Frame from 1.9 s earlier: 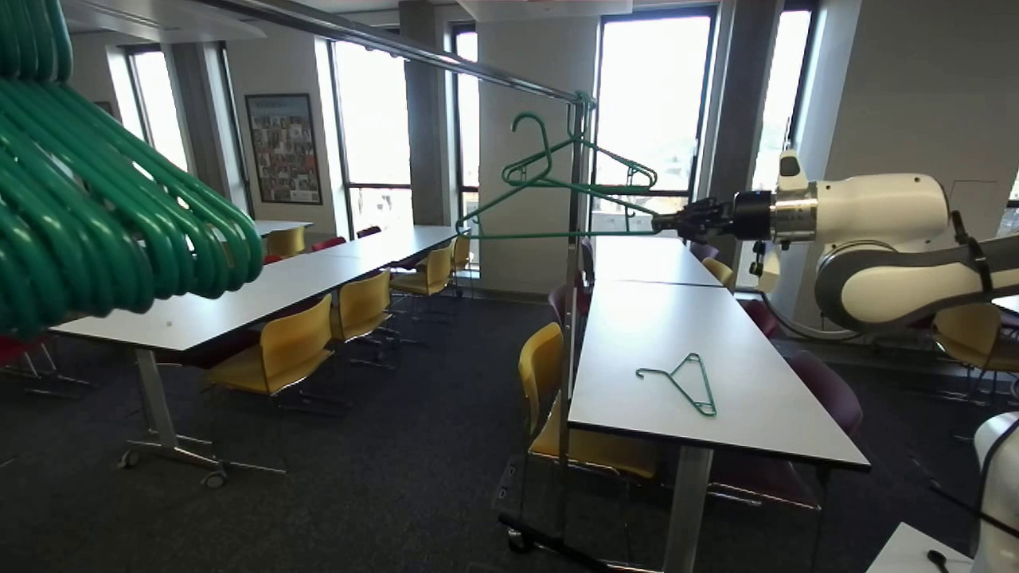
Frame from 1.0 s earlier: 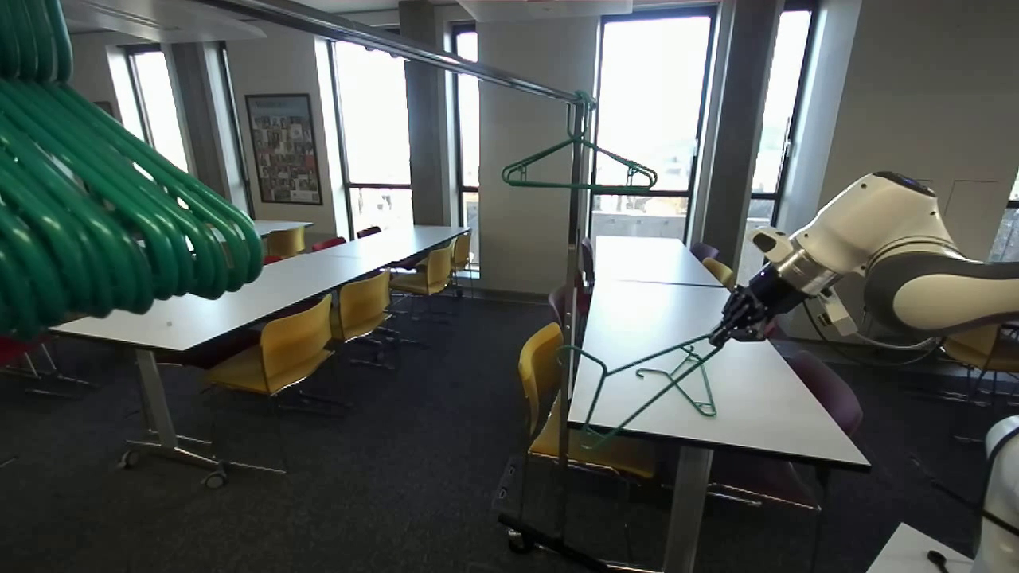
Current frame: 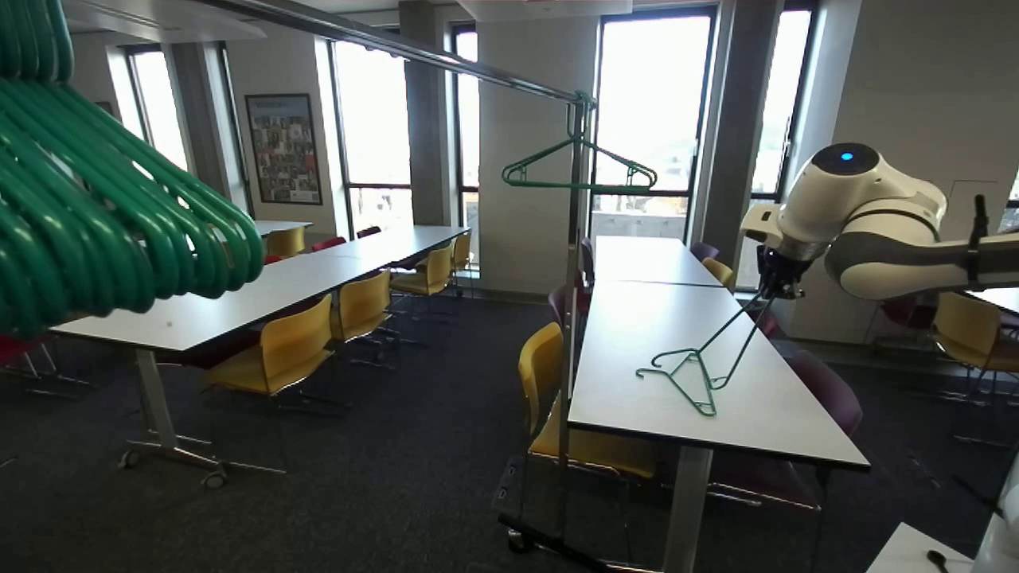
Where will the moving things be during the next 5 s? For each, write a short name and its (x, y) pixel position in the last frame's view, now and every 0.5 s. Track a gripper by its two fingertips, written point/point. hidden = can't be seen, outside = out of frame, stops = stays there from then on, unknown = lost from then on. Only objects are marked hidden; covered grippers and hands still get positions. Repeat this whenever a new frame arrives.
green plastic hanger: (720, 347) (713, 325) (701, 304) (682, 293) (698, 315) (698, 329) (697, 335) (697, 336) (697, 335) (683, 323) (675, 333)
gripper: (762, 293)/(764, 296) (745, 281)/(747, 283) (717, 276)/(720, 278) (700, 278)/(702, 280) (718, 302)/(719, 305) (722, 312)/(722, 315) (720, 316)/(720, 319) (720, 316)/(720, 319) (720, 316)/(720, 319) (708, 309)/(708, 312) (692, 324)/(691, 327)

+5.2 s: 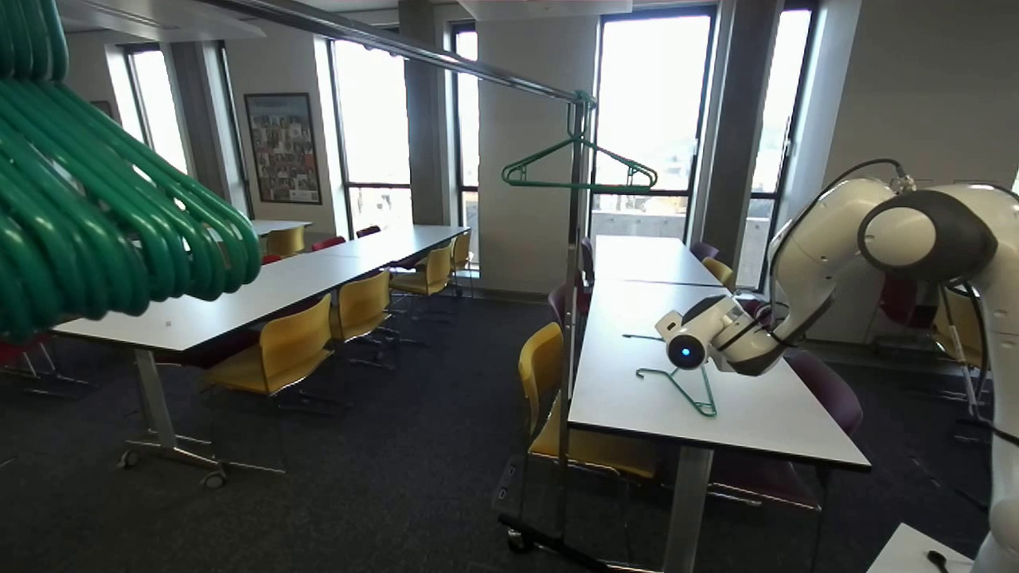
green plastic hanger: (675, 342) (675, 356) (675, 369) (675, 378) (675, 384) stops
gripper: (691, 336)/(691, 339) (690, 350)/(690, 353) (690, 362)/(691, 365) (692, 371)/(692, 374) (693, 374)/(696, 391) (693, 372)/(699, 403) (689, 376)/(691, 406) (719, 408)/(721, 436) (701, 395)/(701, 418) (668, 342)/(664, 364) (641, 300)/(635, 324)

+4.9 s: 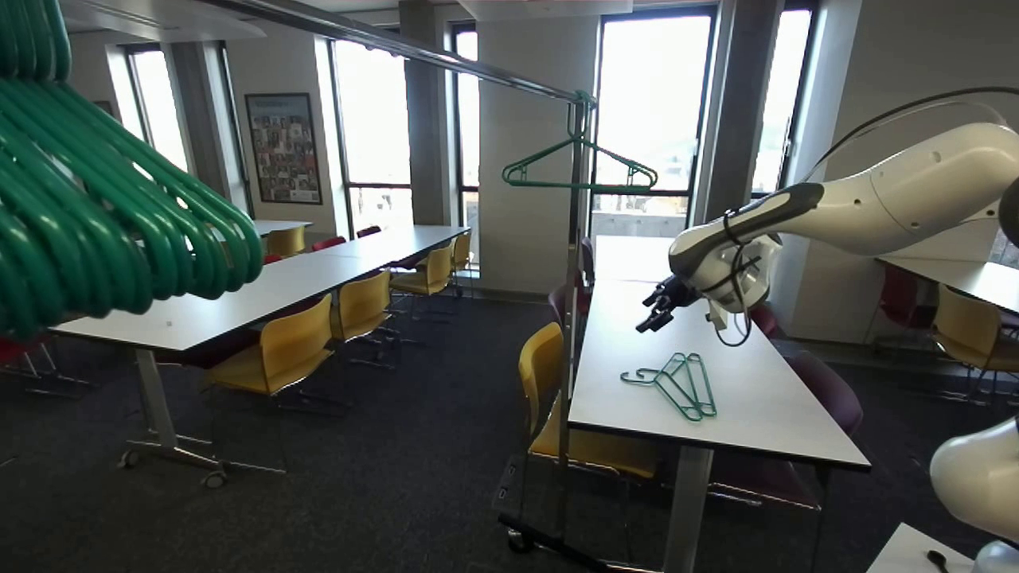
gripper: (644, 306)/(639, 330) (633, 258)/(623, 280) (650, 260)/(639, 280) (641, 249)/(630, 267) (645, 233)/(632, 244) (648, 226)/(633, 237) (653, 214)/(636, 227) (655, 184)/(637, 197) (642, 187)/(624, 199) (633, 194)/(616, 204) (632, 191)/(615, 201)

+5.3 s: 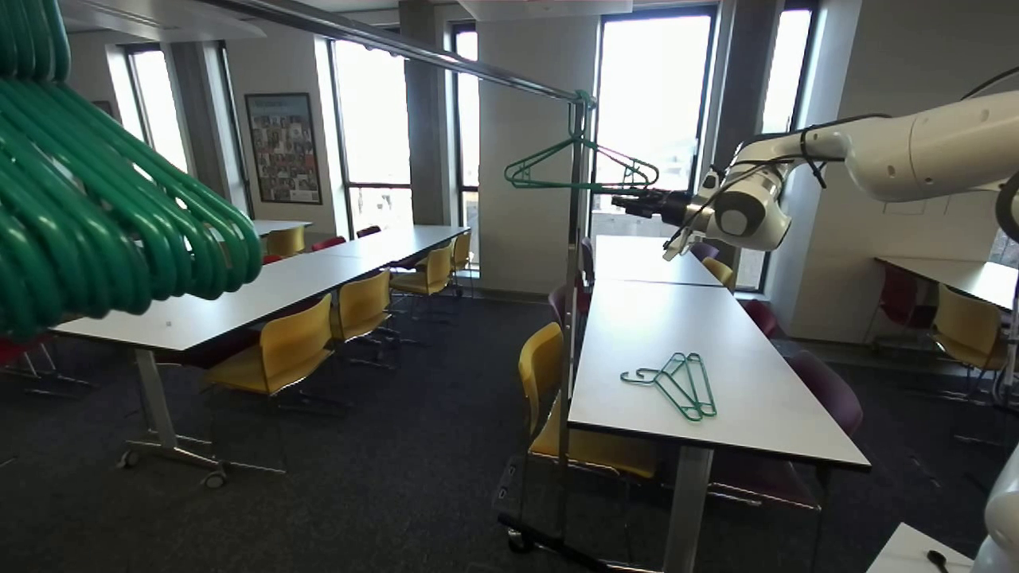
gripper: (628, 192)/(612, 202) (622, 203)/(607, 213) (628, 194)/(614, 204) (639, 190)/(624, 200) (647, 199)/(631, 209) (651, 194)/(635, 204) (652, 188)/(635, 197) (652, 187)/(635, 197) (652, 182)/(635, 191) (648, 183)/(631, 193) (640, 191)/(625, 200)

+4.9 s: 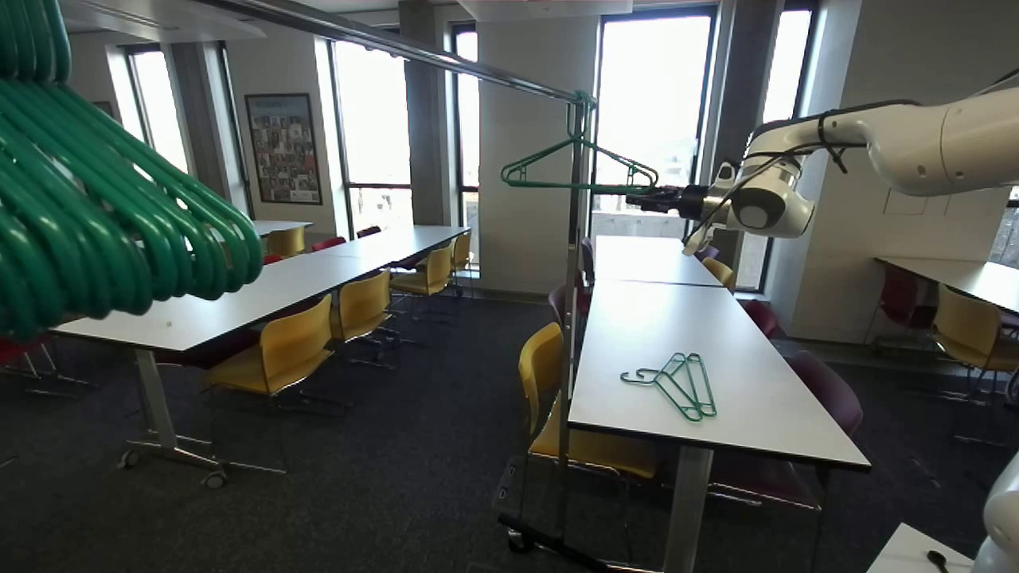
green plastic hanger: (578, 162) (578, 162) (575, 160) (571, 155) (574, 137) (583, 175) (607, 243) (638, 317) (666, 335) (686, 306) (685, 282)
gripper: (641, 191)/(626, 200) (632, 192)/(625, 196) (629, 193)/(627, 194) (629, 188)/(627, 189) (637, 165)/(635, 166) (653, 200)/(652, 201) (671, 257)/(670, 259) (697, 311)/(696, 314) (728, 325)/(729, 328) (732, 284)/(733, 287) (734, 257)/(734, 260)

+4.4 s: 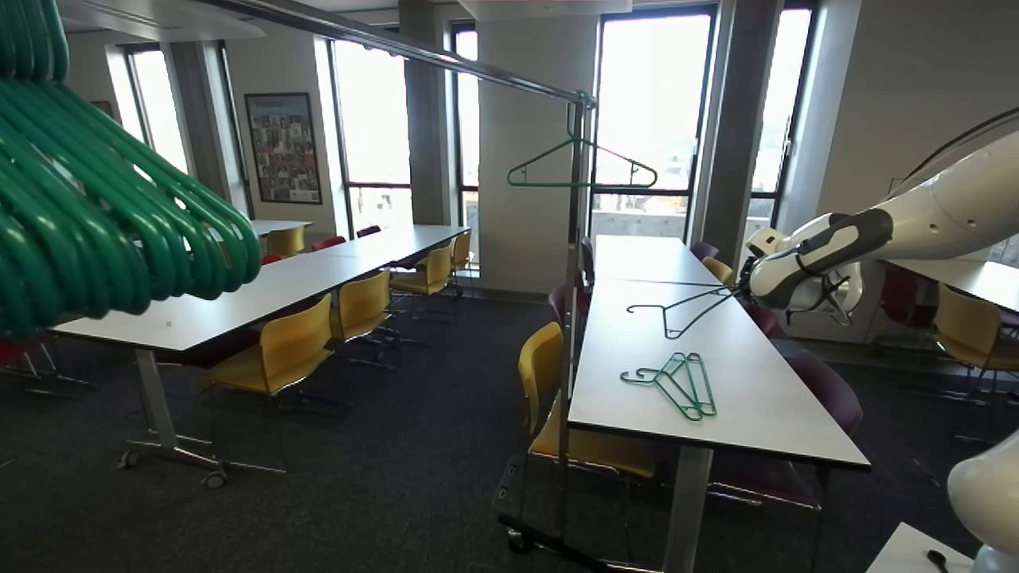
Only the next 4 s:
green plastic hanger: (686, 310) (686, 286) (685, 263) (668, 287) (647, 326) (646, 349) (656, 345) (655, 374) (654, 376)
gripper: (734, 291)/(734, 294) (732, 266)/(733, 269) (726, 236)/(727, 239) (686, 281)/(687, 283) (663, 316)/(664, 319) (671, 349)/(672, 352) (681, 354)/(681, 359) (689, 365)/(692, 386) (683, 366)/(685, 392)

